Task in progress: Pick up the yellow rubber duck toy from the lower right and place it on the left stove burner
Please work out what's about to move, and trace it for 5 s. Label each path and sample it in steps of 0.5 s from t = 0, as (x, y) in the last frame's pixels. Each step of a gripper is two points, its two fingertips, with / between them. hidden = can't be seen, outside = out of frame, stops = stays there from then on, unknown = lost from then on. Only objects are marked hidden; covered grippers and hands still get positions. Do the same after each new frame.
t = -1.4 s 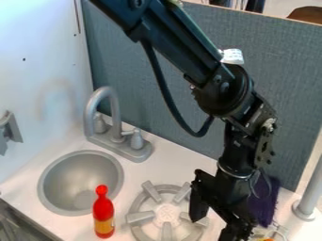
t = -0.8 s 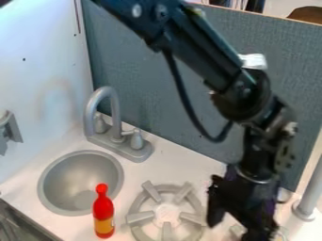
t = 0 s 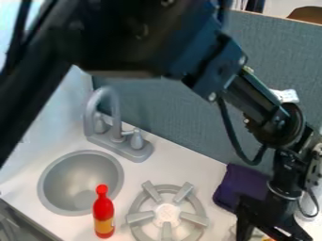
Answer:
yellow duck toy: (266, 239) hidden hidden hidden (181, 228) (153, 217) (160, 214) (162, 205) (160, 205) (162, 204) (164, 207)
black robot gripper: (241, 239)/(279, 239) (243, 239)/(277, 239) (247, 239)/(267, 239) (210, 239)/(230, 239) (170, 233)/(191, 239) (142, 223)/(162, 235) (149, 217)/(169, 229) (150, 208)/(170, 221) (144, 208)/(169, 224) (143, 206)/(172, 223) (162, 216)/(190, 239)

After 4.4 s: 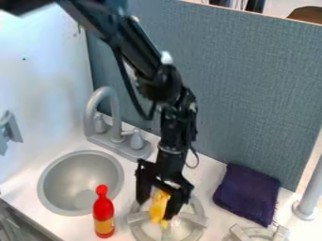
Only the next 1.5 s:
black robot gripper: (140, 204)/(168, 219) (158, 214)/(186, 237) (182, 239)/(217, 239) (182, 239)/(217, 239)

